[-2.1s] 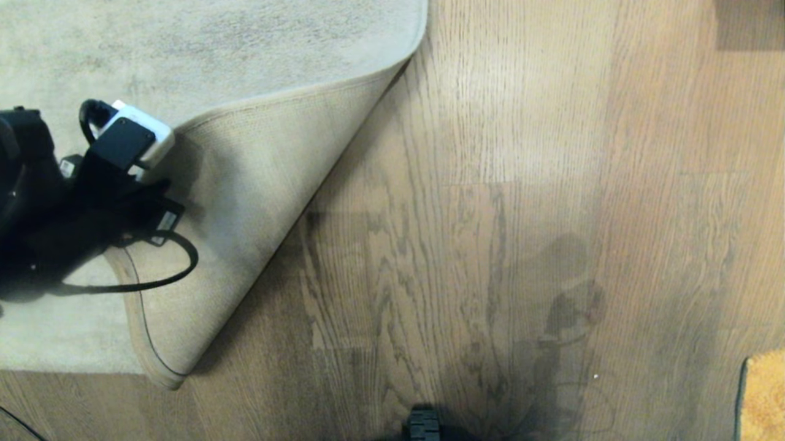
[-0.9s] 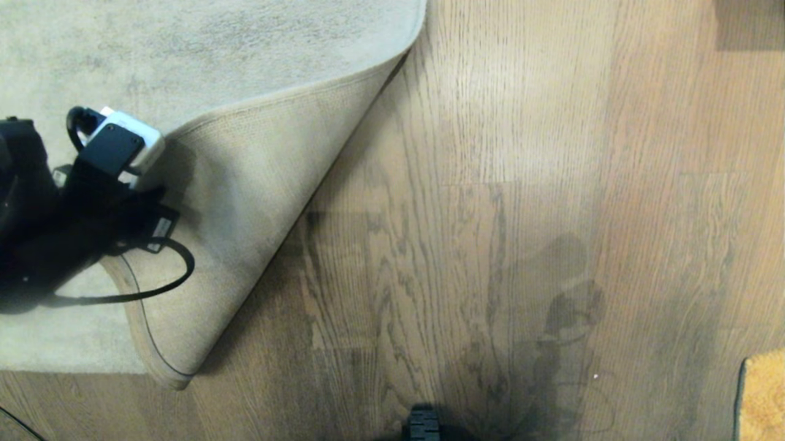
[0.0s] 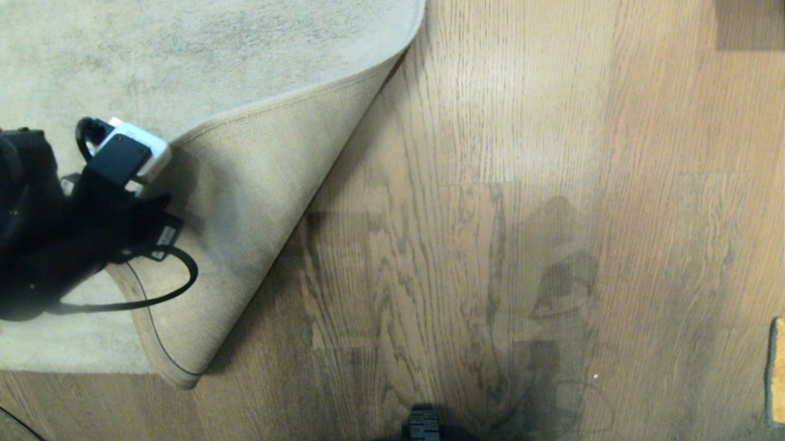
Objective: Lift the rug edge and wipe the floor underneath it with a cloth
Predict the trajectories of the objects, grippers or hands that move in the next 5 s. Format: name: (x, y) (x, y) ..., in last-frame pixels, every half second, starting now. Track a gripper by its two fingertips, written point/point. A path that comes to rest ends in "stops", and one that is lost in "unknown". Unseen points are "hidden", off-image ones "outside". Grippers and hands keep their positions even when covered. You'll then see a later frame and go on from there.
orange cloth: (778, 372) (745, 343) (666, 344) (537, 331) (382, 311) (311, 314) (297, 310) (298, 298) (317, 264) (335, 228) (361, 191)
robot's right gripper: outside outside (701, 388)/(702, 380) (546, 347)/(548, 340) (401, 333)/(404, 326) (325, 337)/(330, 332) (308, 340)/(312, 335) (311, 325)/(316, 322) (334, 289)/(338, 286) (348, 254)/(353, 251) (385, 205)/(389, 203)

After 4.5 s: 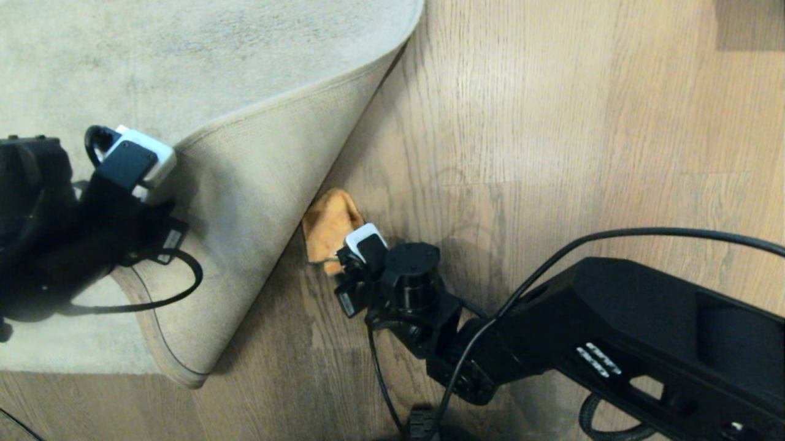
orange cloth: (334, 230) (359, 194) (385, 157) (344, 207) (288, 300) (277, 351) (308, 307) (333, 237) (342, 190) (347, 201) (325, 348)
robot's right gripper: (346, 257)/(351, 254) (382, 209)/(387, 207) (402, 181)/(407, 179) (357, 238)/(362, 235) (299, 340)/(305, 335) (289, 383)/(294, 377) (329, 332)/(333, 329) (342, 264)/(346, 262) (350, 209)/(355, 206) (359, 220)/(364, 216) (347, 380)/(351, 373)

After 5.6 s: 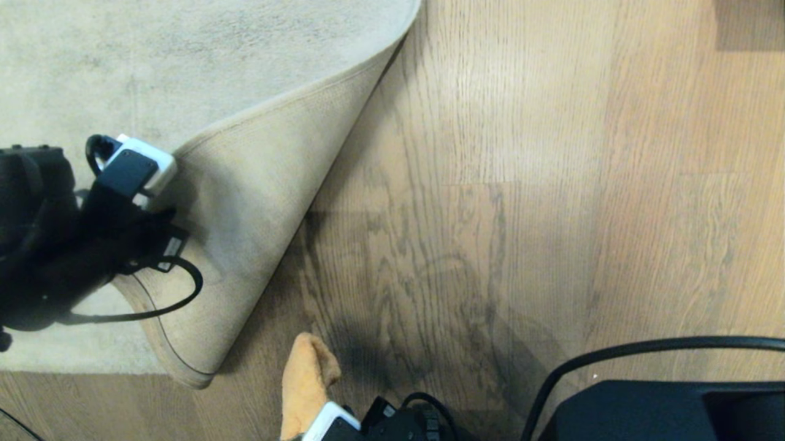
orange cloth: (309, 392) (333, 359) (344, 298) (352, 261) (359, 240) (358, 239) (332, 307) (321, 346) (319, 341) (327, 303) (329, 264)
robot's left gripper: (179, 222)/(185, 224) (178, 222)/(184, 224) (176, 226)/(182, 228) (176, 228)/(182, 230) (175, 229)/(181, 231) (174, 231)/(180, 233) (172, 235)/(178, 237) (173, 238)/(179, 240) (173, 243)/(179, 246) stops
robot's right gripper: (327, 420)/(331, 414) (346, 389)/(350, 384) (361, 326)/(364, 322) (379, 265)/(384, 263) (388, 226)/(392, 223) (368, 276)/(374, 272) (346, 339)/(352, 334) (335, 383)/(340, 378) (322, 376)/(326, 371) (336, 326)/(341, 323) (351, 282)/(355, 279)

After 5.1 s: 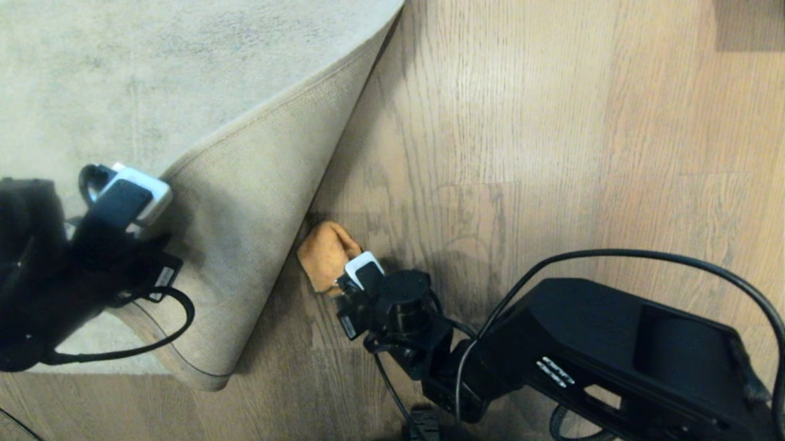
orange cloth: (329, 258) (336, 224) (358, 168) (363, 169) (343, 217) (340, 230) (336, 242) (350, 205) (413, 154) (478, 165) (559, 174)
robot's right gripper: (354, 278)/(358, 275) (384, 233)/(388, 231) (411, 188)/(415, 187) (417, 181)/(421, 179) (354, 246)/(358, 244) (337, 302)/(341, 299) (352, 288)/(356, 285) (394, 218)/(398, 216) (451, 161)/(456, 160) (509, 203)/(514, 202) (587, 209)/(592, 208)

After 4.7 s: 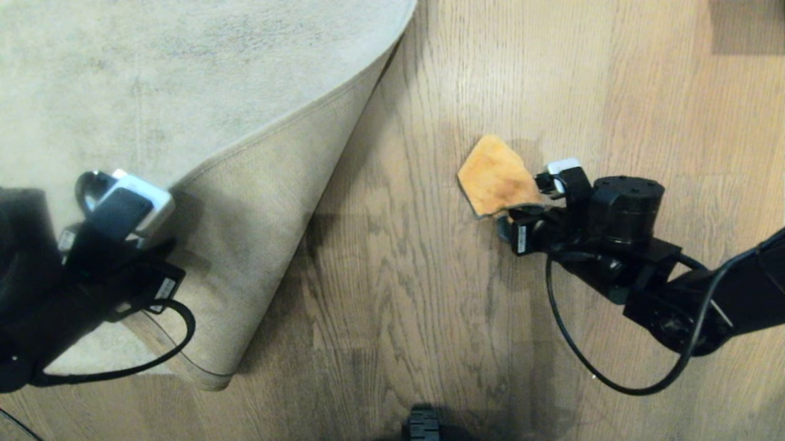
orange cloth: (498, 181) (589, 171) (684, 154) (724, 206) (728, 264) (737, 330) (742, 384) (750, 394) (757, 399) stops
robot's left gripper: (182, 251)/(187, 254) (182, 252)/(188, 254) (184, 253)/(190, 255) (188, 254)/(194, 257) (188, 254)/(194, 257) (188, 254)/(194, 256) (189, 265)/(194, 267) (189, 269)/(194, 272) (193, 273)/(198, 276) (192, 279)/(198, 282) (198, 278)/(203, 281)
robot's right gripper: (533, 215)/(537, 214) (615, 201)/(620, 200) (713, 191)/(720, 190) (757, 246)/(765, 246) (760, 306)/(768, 304) outside outside outside outside stops

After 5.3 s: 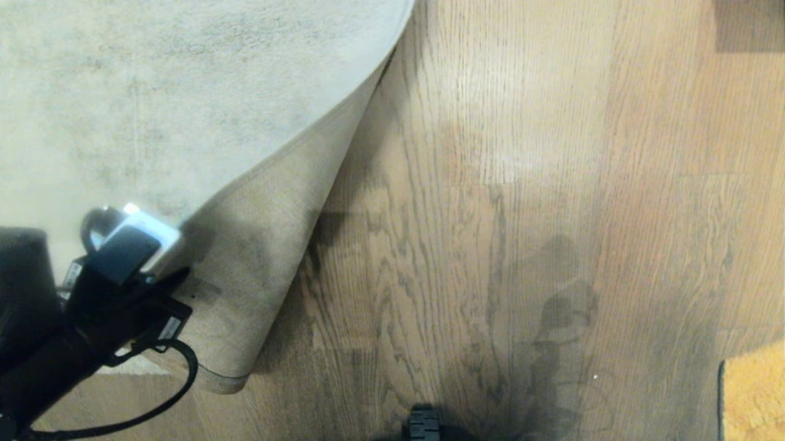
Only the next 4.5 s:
light grey rug: (179, 164) (174, 166) (171, 169) (179, 167) (187, 165) (203, 182) (215, 190) stops
robot's left gripper: (195, 279)/(200, 282) (187, 297)/(193, 300) (184, 307)/(189, 310) (170, 296)/(209, 314) (164, 264)/(230, 281) (166, 226)/(243, 231) (153, 241)/(234, 248) (200, 317)/(274, 352) (256, 369)/(284, 392) (304, 399)/(305, 401)

